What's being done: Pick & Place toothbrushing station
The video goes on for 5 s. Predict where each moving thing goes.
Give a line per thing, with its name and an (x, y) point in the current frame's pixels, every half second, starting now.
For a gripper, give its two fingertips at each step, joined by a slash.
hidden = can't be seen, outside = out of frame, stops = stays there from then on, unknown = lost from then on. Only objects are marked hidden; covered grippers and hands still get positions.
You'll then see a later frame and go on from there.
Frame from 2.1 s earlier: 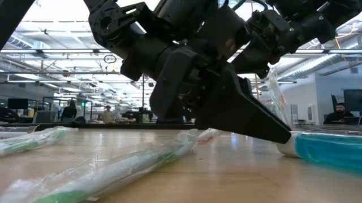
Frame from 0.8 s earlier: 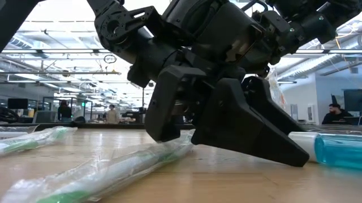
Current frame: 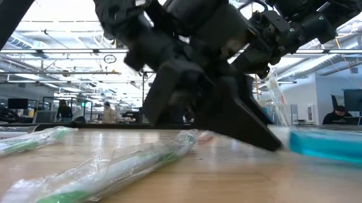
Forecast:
blue mouthwash bottle: (322, 144) (244, 77) (238, 71) (232, 65) (230, 61) stops
robot's left gripper: (279, 137)/(275, 143) (219, 71)/(216, 75) (203, 63)/(199, 70) (208, 53)/(203, 61) (214, 43)/(210, 52) (214, 43)/(209, 51) (214, 43)/(209, 51) (215, 41)/(210, 49) (217, 41)/(211, 49) stops
robot's right gripper: (231, 66)/(231, 72) (224, 58)/(224, 64) (227, 54)/(225, 64) (220, 52)/(217, 64) (219, 59)/(217, 68) (219, 54)/(217, 60) (217, 44)/(214, 51) stops

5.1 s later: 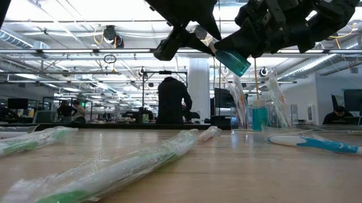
blue mouthwash bottle: (230, 59) (236, 59) (249, 63) (257, 74) (263, 85) (263, 90) (262, 95) (260, 96) (258, 98) (257, 101) (257, 105)
robot's left gripper: (219, 38)/(212, 51) (212, 32)/(206, 48) (183, 27)/(186, 30) (177, 42)/(183, 44) (180, 40)/(186, 42) stops
robot's right gripper: (215, 45)/(213, 51) (223, 46)/(221, 51) (236, 55)/(239, 57) (252, 62)/(256, 63) (254, 81)/(258, 81) (254, 89)/(259, 90) (254, 91)/(259, 91) (254, 91)/(259, 91) (253, 91)/(258, 91) (252, 94)/(257, 94) (252, 96)/(258, 95)

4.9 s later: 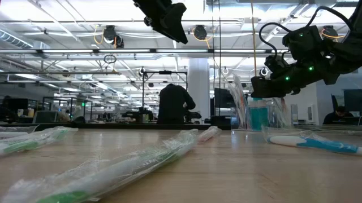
blue mouthwash bottle: (257, 103) (257, 113) stops
wrapped red toothbrush: (208, 134) (208, 134) (208, 134) (208, 134) (208, 134) (210, 134) (214, 133) (223, 134) (249, 133) (231, 77) (259, 50)
wrapped blue toothbrush: (317, 143) (317, 143) (317, 143) (317, 143) (317, 143) (317, 143) (317, 143) (317, 143) (354, 141) (351, 142) (350, 143)
robot's left gripper: (179, 40)/(186, 42) (179, 40)/(186, 42) (178, 42)/(184, 43) (160, 29)/(166, 31) (131, 37)/(137, 38) (130, 50)/(136, 51) stops
robot's right gripper: (252, 96)/(257, 95) (250, 93)/(259, 93) (240, 63)/(246, 66) (225, 29)/(226, 35) (190, 43)/(192, 49) (204, 103)/(212, 105) (208, 130)/(218, 132) (210, 133)/(219, 134) (208, 132)/(209, 132) (190, 71)/(191, 72) (246, 30)/(246, 30)

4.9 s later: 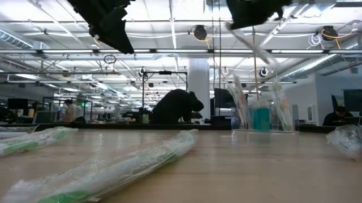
wrapped red toothbrush: (252, 46) (284, 67) (277, 82) (278, 93) (279, 99) (281, 101) (282, 104) stops
robot's left gripper: (129, 52)/(134, 52) (129, 53)/(134, 52) (130, 52)/(136, 51) (131, 51)/(136, 51) (131, 51)/(136, 51) (131, 51)/(136, 51) (131, 52)/(136, 51) (130, 52)/(136, 51) (131, 55)/(138, 49) (120, 72)/(122, 60) (15, 110)/(22, 105)
robot's right gripper: (232, 29)/(232, 29) (272, 49)/(272, 49) (268, 61)/(268, 61) (274, 76)/(274, 76) (271, 80)/(271, 80) (275, 90)/(275, 90) (274, 92)/(278, 91) (263, 67)/(270, 69) (234, 26)/(234, 34) (236, 8)/(232, 18) (236, 9)/(232, 18)

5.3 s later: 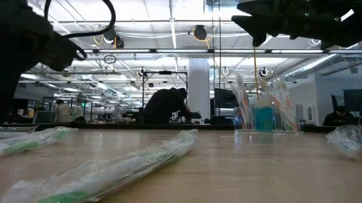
wrapped gray toothbrush: (11, 133) (8, 133) (57, 90) (125, 47) (191, 29) (197, 42) (189, 44) (185, 42) (187, 40) (200, 41) (201, 44)
robot's left gripper: outside outside (12, 128)/(12, 128) (148, 20)/(149, 20) (197, 2)/(197, 2) (208, 11)/(208, 10) (205, 20)/(205, 18) (198, 16)/(199, 14) (197, 14)/(198, 13) (209, 13)/(210, 11) (207, 19)/(208, 18)
robot's right gripper: (236, 7)/(232, 18) (236, 7)/(232, 17) (236, 7)/(232, 17) (231, 23)/(231, 31) (229, 14)/(225, 26) (200, 22)/(196, 34) (195, 24)/(192, 36) (195, 39)/(192, 50) (194, 22)/(191, 34) (195, 17)/(191, 31) (193, 25)/(193, 27)

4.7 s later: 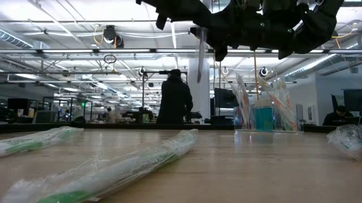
wrapped gray toothbrush: (203, 42) (201, 45) (201, 50) (201, 55) (200, 61) (218, 72) (237, 84) (243, 91) (243, 100) (241, 102) (240, 103)
robot's left gripper: (209, 15)/(210, 14) (205, 21)/(208, 19) (204, 27)/(206, 25) (201, 35)/(204, 33) (191, 37)/(198, 32) (163, 37)/(169, 32) (160, 40)/(165, 36) stops
robot's right gripper: (194, 22)/(192, 30) (193, 26)/(193, 27) (193, 31)/(192, 33) (193, 38)/(192, 40) (193, 46)/(192, 47) (209, 60)/(210, 60) (227, 68)/(229, 68) (237, 77)/(238, 77) (239, 87)/(240, 87) (240, 91)/(242, 92) (240, 96)/(242, 96)

